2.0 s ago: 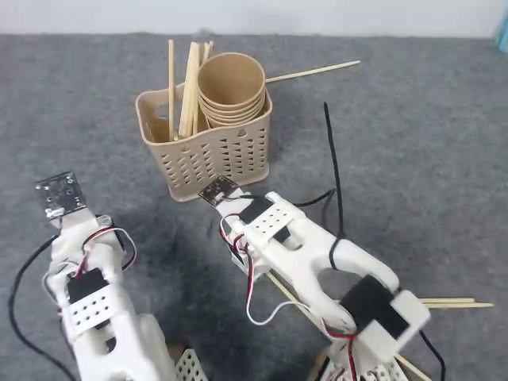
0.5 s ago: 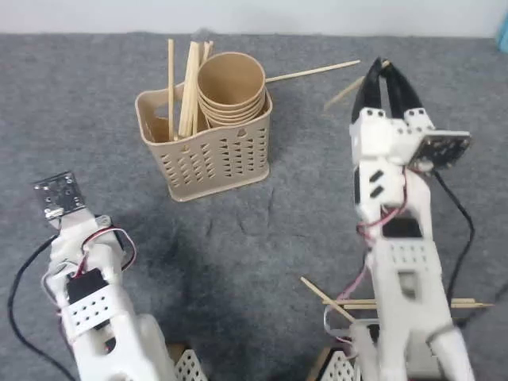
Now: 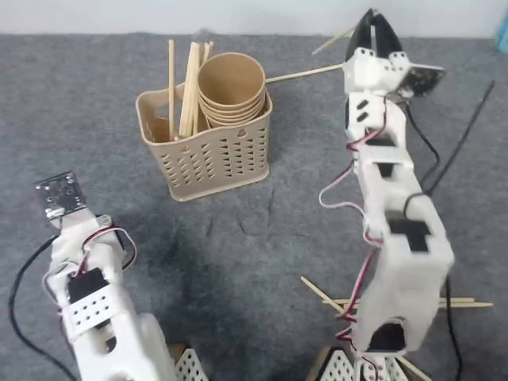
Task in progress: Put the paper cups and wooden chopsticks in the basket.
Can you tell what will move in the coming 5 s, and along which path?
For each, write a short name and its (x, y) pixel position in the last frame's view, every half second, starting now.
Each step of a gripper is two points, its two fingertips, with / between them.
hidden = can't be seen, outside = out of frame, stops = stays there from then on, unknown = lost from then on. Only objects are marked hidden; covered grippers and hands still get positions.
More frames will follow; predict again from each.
wooden chopstick: (344, 33) (343, 33) (352, 40) (358, 59) (364, 81) (382, 88) (348, 80) (334, 103) (342, 125) (341, 158) (340, 190)
wooden chopstick: (303, 74) (303, 74) (303, 74) (303, 74) (307, 85) (311, 103) (311, 103) (311, 103) (311, 104) (312, 110) (312, 116)
right gripper: (371, 9)/(377, 13) (364, 6)/(370, 10) (379, 23)/(386, 29) (373, 51)/(380, 58) (373, 77)/(379, 84) (387, 87)/(392, 93) (354, 79)/(361, 83) (338, 106)/(344, 105) (348, 137)/(354, 133) (347, 171)/(354, 167) (346, 205)/(353, 201)

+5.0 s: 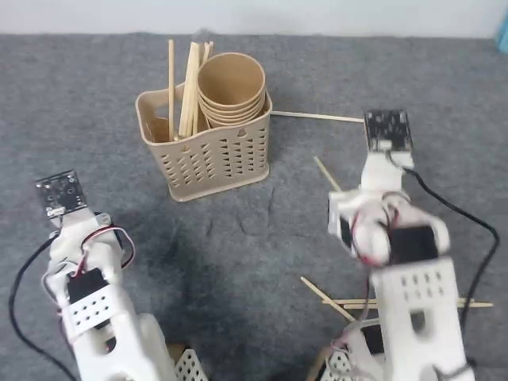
wooden chopstick: (340, 190) (330, 136) (332, 138) (331, 157) (328, 189) (321, 212) (314, 232) (308, 248) stops
wooden chopstick: (312, 116) (312, 116) (312, 116) (312, 121) (312, 122) (312, 122) (312, 122) (312, 122) (312, 122) (313, 124) (316, 134)
right gripper: (346, 205)/(353, 201) (333, 144)/(341, 143) (339, 157)/(346, 154) (336, 178)/(343, 176) (334, 212)/(341, 209) (338, 207)/(351, 204) (343, 191)/(363, 189) (347, 169)/(371, 168) (344, 131)/(364, 131) (341, 126)/(357, 126) (344, 143)/(358, 142)

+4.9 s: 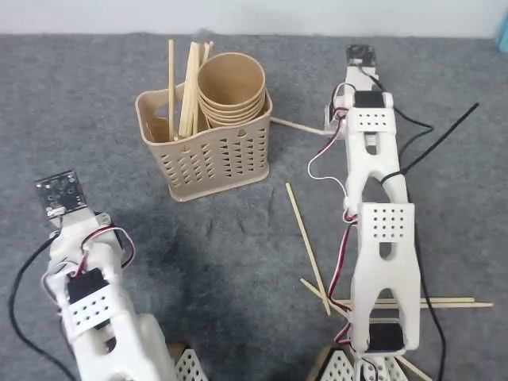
wooden chopstick: (316, 131) (317, 146) (317, 157) (317, 157) (317, 157) (317, 157) (316, 157) (317, 157) (320, 148) (297, 129) (220, 134)
right gripper: (344, 138)/(358, 137) (344, 163)/(357, 158) (345, 183)/(357, 175) (333, 175)/(347, 167) (317, 164)/(332, 155) (300, 156)/(315, 146) (302, 151)/(311, 146) (305, 148)/(312, 144) (307, 135)/(314, 131) (287, 114)/(296, 110) (202, 116)/(213, 108)

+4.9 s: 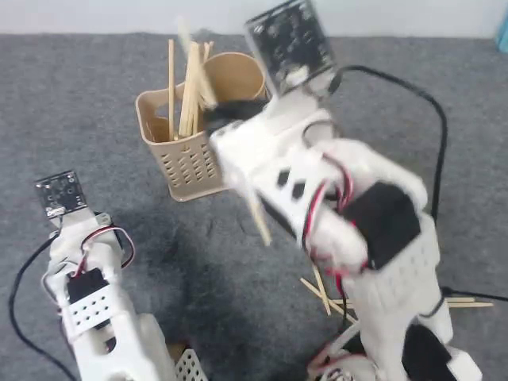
wooden chopstick: (308, 248) (308, 248) (308, 248) (308, 248) (308, 248) (308, 248) (308, 248) (308, 248) (310, 248) (319, 247) (291, 192)
wooden chopstick: (225, 132) (201, 142) (167, 73) (176, 66) (183, 97) (191, 99) stops
right gripper: (206, 113)/(217, 105) (186, 127)/(197, 121) (155, 64)/(166, 60) (161, 37)/(171, 33) (171, 58)/(198, 40) (243, 119)/(263, 109) (276, 195)/(299, 187) (289, 218)/(310, 209) (294, 213)/(304, 209) (301, 201)/(308, 199) (287, 133)/(298, 134)

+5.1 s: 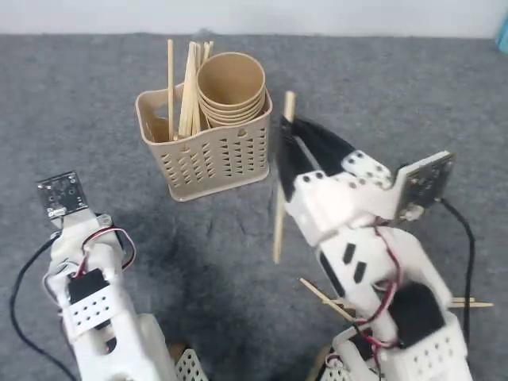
wooden chopstick: (283, 178) (222, 85) (192, 63) (189, 83) (189, 91) (190, 94) stops
wooden chopstick: (367, 330) (367, 330) (367, 330) (367, 330) (367, 330) (367, 330) (367, 330) (365, 332) (365, 329) (325, 261) (258, 153)
left gripper: (97, 235)/(106, 232) (97, 235)/(106, 232) (97, 235)/(106, 232) (97, 235)/(106, 232) (97, 235)/(106, 232) (97, 235)/(106, 232) (97, 235)/(106, 232) (97, 235)/(106, 232) (97, 235)/(106, 232) (107, 237)/(116, 235) (123, 240)/(133, 239)
right gripper: (283, 117)/(295, 118) (214, 22)/(225, 20) (175, 1)/(186, 0) (171, 2)/(192, 0) (215, 92)/(236, 86) (270, 203)/(288, 193) (311, 293)/(327, 281) (309, 296)/(318, 287) (305, 282)/(311, 276) (269, 203)/(276, 197) (214, 85)/(222, 79)

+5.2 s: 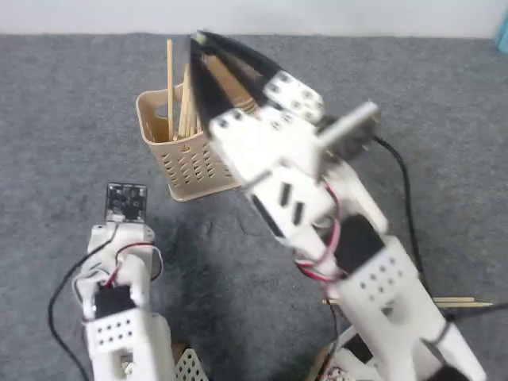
wooden chopstick: (232, 110) (169, 97) (171, 109) (165, 102) stops
wooden chopstick: (398, 301) (398, 301) (398, 301) (398, 301) (398, 301) (398, 301) (394, 298) (386, 294) (347, 181) (279, 129) (215, 82)
left gripper: (130, 241)/(140, 241) (135, 248)/(144, 248) (135, 248)/(144, 248) (135, 248)/(144, 248) (139, 249)/(148, 252) (139, 249)/(148, 252) (139, 249)/(148, 252) (139, 249)/(148, 252) (139, 249)/(148, 252) (138, 249)/(147, 251) (125, 247)/(135, 246)
right gripper: (192, 38)/(201, 32) (132, 37)/(141, 33) (161, 88)/(187, 73) (252, 160)/(295, 133) (331, 288)/(347, 269) (338, 306)/(339, 294) (338, 286)/(339, 280) (336, 257)/(340, 251) (354, 143)/(364, 145) (311, 107)/(322, 100) (240, 33)/(252, 32)

